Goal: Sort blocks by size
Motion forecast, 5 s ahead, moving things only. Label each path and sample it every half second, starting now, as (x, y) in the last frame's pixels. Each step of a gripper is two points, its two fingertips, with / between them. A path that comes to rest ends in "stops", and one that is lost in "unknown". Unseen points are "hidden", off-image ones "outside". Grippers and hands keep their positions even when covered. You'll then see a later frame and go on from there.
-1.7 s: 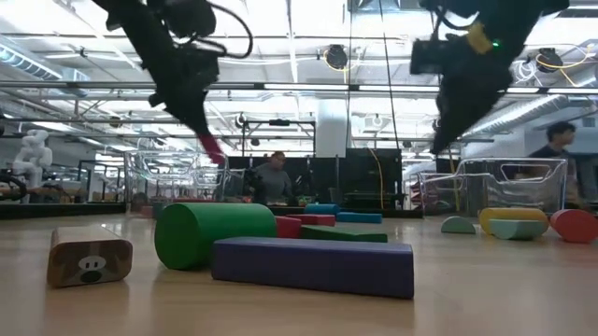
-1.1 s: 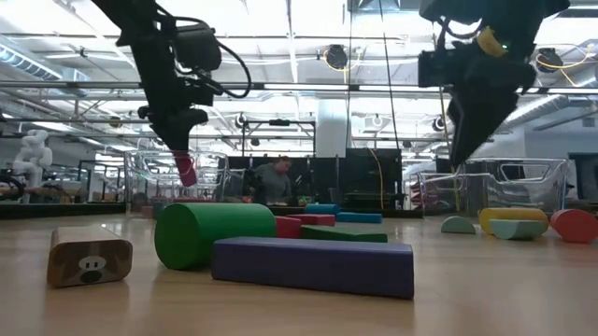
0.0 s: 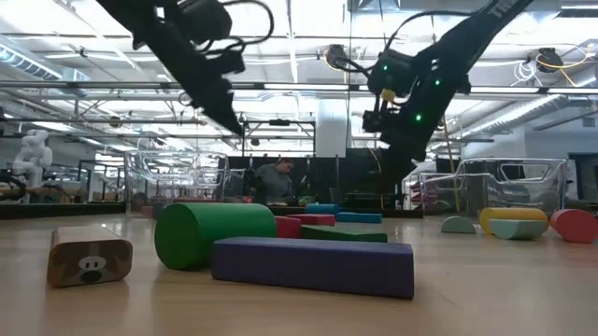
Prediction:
flat blue block: (360, 217) (360, 217) (358, 217) (345, 203) (332, 179) (321, 158) (315, 150) (308, 146) (278, 139) (223, 148) (205, 157)
robot's left gripper: (239, 133)/(243, 135) (261, 115)/(263, 115) (283, 146)/(283, 147) (300, 154)/(296, 160) (301, 152)/(297, 160) (306, 146)/(303, 154) (306, 147)/(303, 153) (305, 148)/(303, 152) (266, 136)/(269, 138) (214, 145)/(219, 148) (193, 153)/(199, 157)
robot's right gripper: (377, 196)/(382, 195) (372, 226)/(376, 222) (373, 227)/(374, 226) (364, 213)/(364, 209) (336, 170)/(337, 166) (330, 163)/(331, 159) (324, 156)/(325, 153) (323, 157)/(326, 151) (326, 166)/(337, 164) (341, 193)/(352, 192) (348, 217)/(359, 214)

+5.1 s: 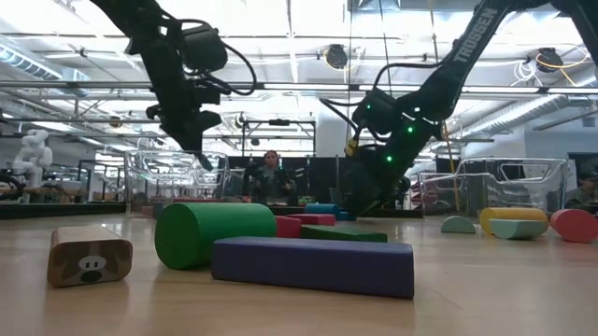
flat blue block: (202, 159) (175, 207) stops
flat blue block: (339, 216) (339, 216) (339, 216) (339, 216) (336, 216) (324, 187) (303, 148) (290, 127) (286, 124) (301, 176) (315, 214)
blue cylinder: (322, 212) (322, 212) (322, 212) (322, 212) (322, 212) (306, 212) hidden hidden (95, 217) hidden hidden
robot's left gripper: (192, 154)/(199, 157) (192, 153)/(200, 158) (212, 137)/(221, 141) (227, 120)/(236, 122) (233, 115)/(242, 116) (237, 117)/(244, 119) (260, 105)/(261, 108) (277, 116)/(275, 122) (278, 116)/(276, 119) (275, 114)/(275, 114) (101, 89)/(101, 89)
robot's right gripper: (349, 218)/(360, 216) (346, 215)/(352, 213) (347, 215)/(352, 214) (346, 215)/(353, 214) (347, 231)/(352, 230) (337, 200)/(340, 199) (313, 148)/(315, 145) (307, 133)/(308, 129) (304, 128)/(305, 124) (298, 116)/(301, 112) (314, 143)/(315, 141)

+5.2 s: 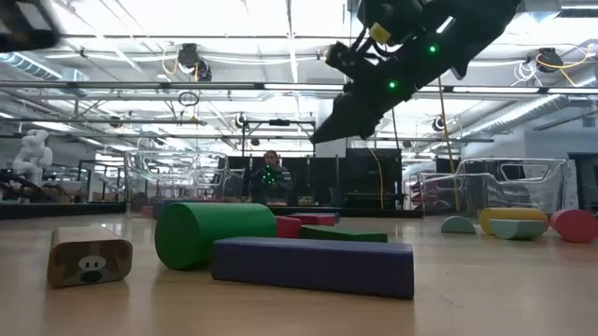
flat blue block: (317, 216) (317, 216) (317, 216) (317, 216) (315, 215) (312, 214) (302, 199) (281, 161) (259, 123) (254, 118) (254, 114)
robot's left gripper: outside outside outside outside (193, 107)/(193, 107) (216, 113)/(217, 117) (244, 106)/(245, 110) (243, 115)/(241, 121) (252, 112)/(249, 116) stops
robot's right gripper: (310, 138)/(312, 136) (303, 131)/(305, 129) (312, 144)/(313, 141) (326, 177)/(325, 174) (318, 216)/(316, 211) (321, 224)/(319, 223) (302, 212)/(303, 211) (276, 156)/(277, 155) (266, 130)/(267, 129) (262, 124)/(264, 123) (260, 119)/(261, 118)

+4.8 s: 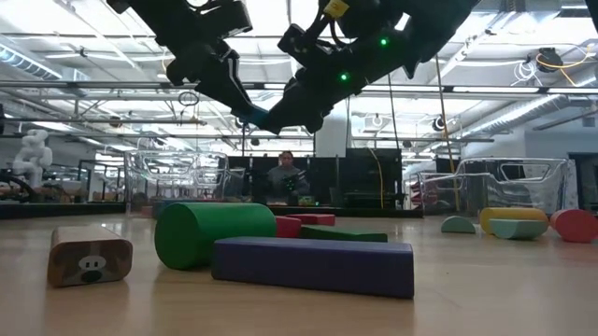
flat blue block: (253, 117) (254, 110) (219, 137) (192, 171) (172, 194) (158, 200) (150, 206) stops
robot's left gripper: (253, 112)/(251, 114) (256, 107)/(256, 109) (221, 129)/(223, 131) (194, 160)/(197, 161) (179, 179)/(184, 181) (209, 165)/(214, 167) (232, 148)/(236, 150) (246, 125)/(250, 126) (247, 77)/(247, 73) (250, 98)/(246, 95) (231, 112)/(222, 109)
robot's right gripper: (260, 121)/(261, 119) (263, 118)/(269, 113) (311, 137)/(322, 130) (299, 152)/(307, 152) (281, 141)/(287, 142) (277, 135)/(284, 139) (271, 154)/(279, 156) (269, 153)/(273, 155) (268, 136)/(268, 145) (299, 150)/(314, 167) (322, 200)/(346, 209)

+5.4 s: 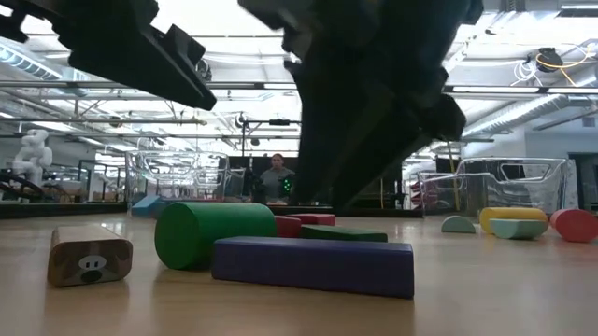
flat dark green block: (343, 236) (344, 237) (339, 226) (322, 179) (290, 114) (272, 72) (266, 57) (264, 55) (269, 66) (238, 104) (201, 143)
green cylinder: (215, 236) (208, 237) (202, 238) stops
robot's left gripper: (212, 105)/(199, 102) (212, 104)/(200, 100) (223, 103)/(215, 101) (226, 104)/(219, 101) (249, 97)/(251, 86) (270, 88)/(275, 55) (283, 73)/(285, 46) (286, 59)/(286, 49) (284, 72)/(285, 66) (233, 109)/(236, 109) (202, 141)/(206, 143)
robot's right gripper: (304, 199)/(334, 204) (322, 250)/(352, 248) (339, 239)/(351, 237) (314, 176)/(324, 173) (293, 114)/(302, 107) (287, 86)/(296, 78) (288, 58)/(297, 50) (288, 61)/(297, 52) (292, 85)/(321, 75) (338, 132)/(367, 122) (346, 155)/(374, 144)

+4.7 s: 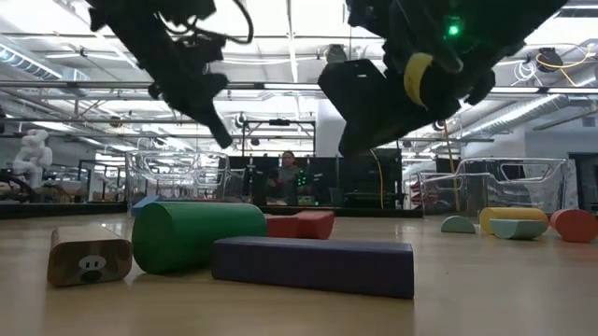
flat dark green block: (215, 126) (193, 158) (183, 195) (190, 201) stops
green cylinder: (199, 238) (199, 238) (199, 238) (199, 238) (199, 238) (199, 238) (199, 238) (199, 238) (199, 238) (209, 237) (250, 234)
wooden block with dog face: (90, 257) (90, 257) (90, 257) (90, 257) (90, 257) (90, 257) (90, 257) (90, 257) (90, 257) (100, 254) (143, 245)
robot's left gripper: (216, 127)/(219, 128) (191, 152)/(196, 154) (184, 157)/(191, 161) (206, 101)/(210, 98) (149, 62)/(134, 49) (120, 89)/(100, 78) (94, 122)/(56, 112) (85, 168)/(16, 171) (131, 195)/outside (125, 247)/(38, 260) (145, 220)/(108, 227)
robot's right gripper: (344, 149)/(372, 137) (345, 155)/(373, 144) (316, 154)/(344, 142) (274, 178)/(299, 166) (114, 73)/(166, 111) (105, 80)/(167, 132) (117, 157)/(181, 189) (155, 147)/(207, 174) (157, 149)/(208, 175) (170, 162)/(218, 183) (222, 189)/(255, 196)

